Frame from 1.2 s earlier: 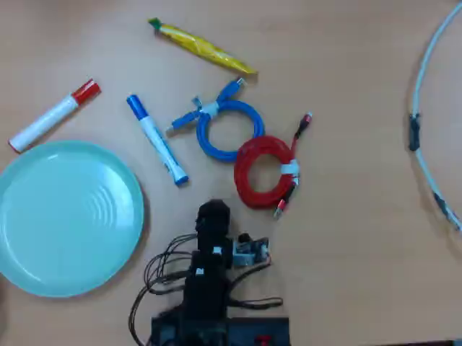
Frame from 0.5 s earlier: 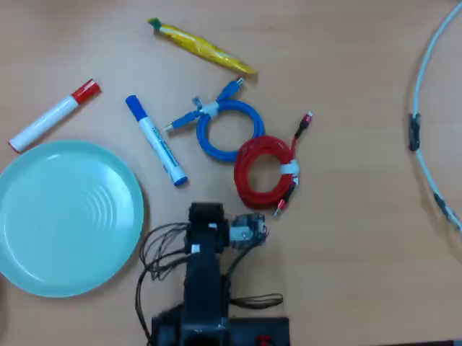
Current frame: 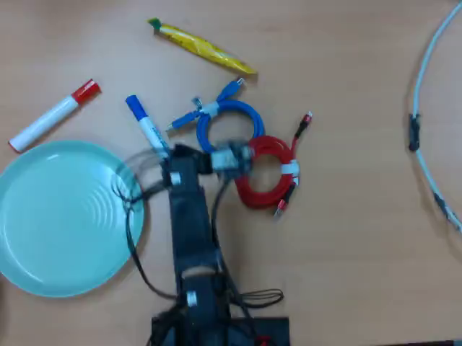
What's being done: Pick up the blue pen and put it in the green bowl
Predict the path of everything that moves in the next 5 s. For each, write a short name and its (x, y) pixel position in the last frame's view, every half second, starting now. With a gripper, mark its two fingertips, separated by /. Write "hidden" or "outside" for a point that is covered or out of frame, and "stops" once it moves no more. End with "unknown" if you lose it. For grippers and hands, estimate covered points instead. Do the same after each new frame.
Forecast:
blue and white marker pen: (157, 140) (157, 140) (157, 140) (156, 141) (154, 142) (152, 143) (147, 141) (129, 144) (87, 157) (61, 182) (61, 189)
gripper: (184, 162)/(184, 162) (169, 135)/(155, 151) (167, 147)/(150, 160) (164, 142)/(147, 153) (163, 138)/(147, 149) (155, 143)/(147, 149) (150, 146)/(147, 148) (135, 145)/(133, 148) (92, 146)/(91, 149) (51, 182)/(51, 186) (46, 187)/(46, 191)

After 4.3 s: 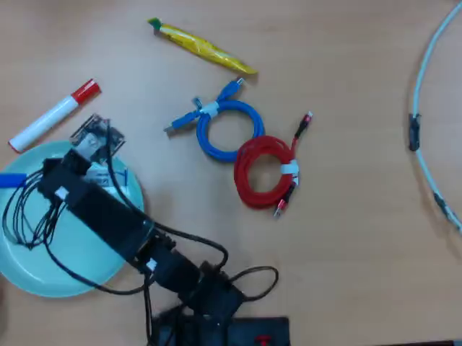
blue and white marker pen: (61, 179) (61, 186) (61, 194) (62, 200) (64, 201) (70, 199) (72, 192) (74, 185) (75, 180) stops
gripper: (61, 171)/(61, 175) (47, 187)/(47, 191) (53, 190)/(53, 194) (56, 191)/(57, 195) (58, 197)/(59, 200) (57, 185)/(60, 202) (61, 191)/(65, 208) (60, 193)/(61, 195) (126, 160)/(126, 160) (192, 178)/(192, 178) (211, 197)/(211, 197)

